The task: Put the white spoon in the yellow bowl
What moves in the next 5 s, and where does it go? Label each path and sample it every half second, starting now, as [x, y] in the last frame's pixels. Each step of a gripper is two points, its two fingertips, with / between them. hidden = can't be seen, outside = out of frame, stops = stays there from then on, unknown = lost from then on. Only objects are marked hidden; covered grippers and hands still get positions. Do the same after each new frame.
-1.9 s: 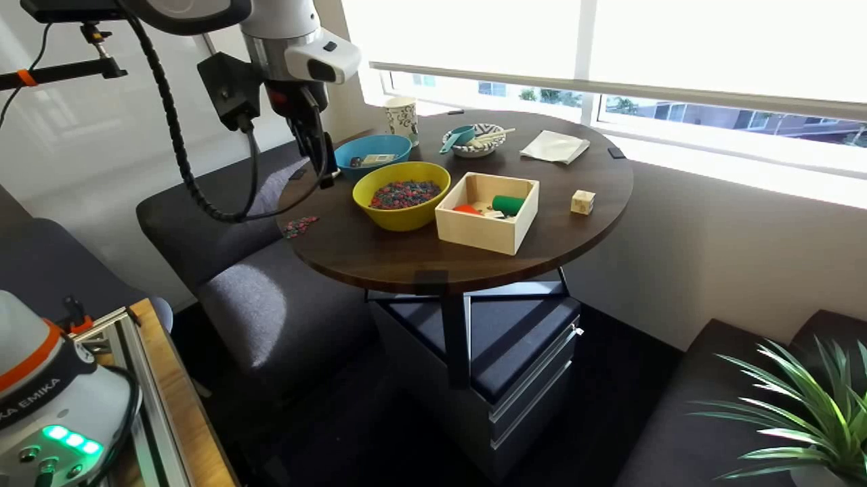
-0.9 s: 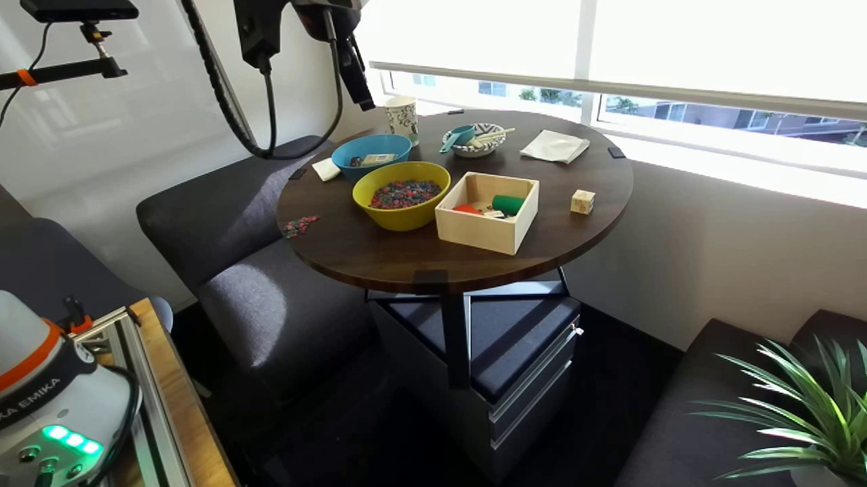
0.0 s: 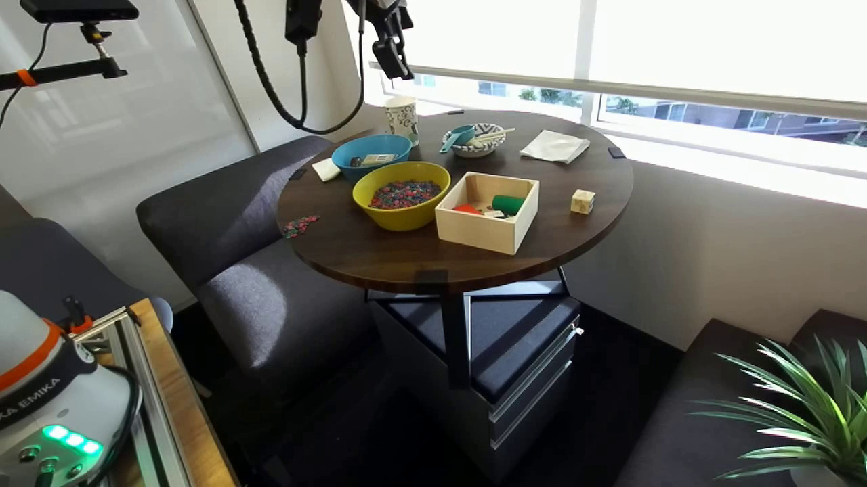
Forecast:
gripper: [407, 80]/[407, 33] [446, 88]/[449, 48] [442, 100]/[442, 60] [449, 115]/[440, 77] [462, 118]/[445, 85] [490, 132]/[467, 104] [475, 147]/[450, 119] [483, 152]/[456, 125] [488, 154]/[462, 129] [480, 161]/[462, 141] [468, 153]/[463, 148]

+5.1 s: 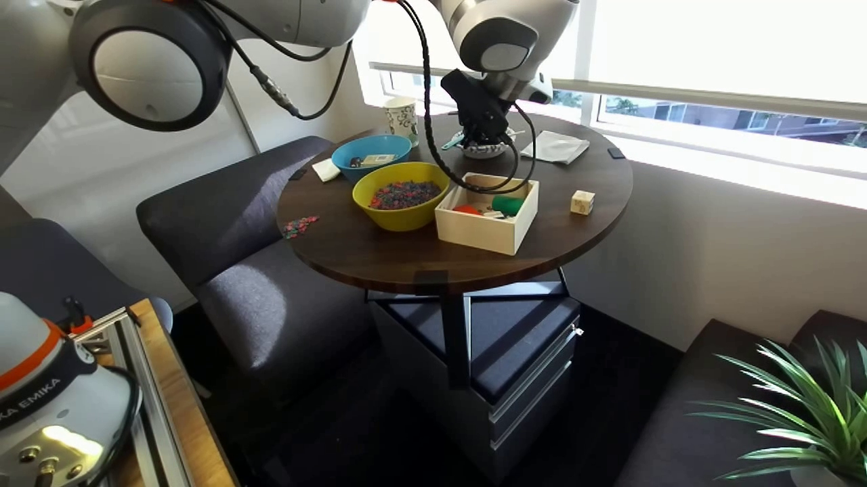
white spoon: [470, 141] [469, 127] [478, 91] [443, 73] [438, 72] [377, 88] [384, 122] [387, 154] [388, 182] [392, 189] [393, 188]
gripper: [466, 149]/[464, 148] [460, 135]/[458, 134] [464, 101]/[463, 99] [423, 75]/[422, 73] [419, 72]/[418, 70] [347, 62]/[345, 59] [357, 102]/[356, 100] [363, 125]/[362, 123] [366, 162]/[366, 160] [379, 177]/[378, 175] [377, 179]/[371, 165]

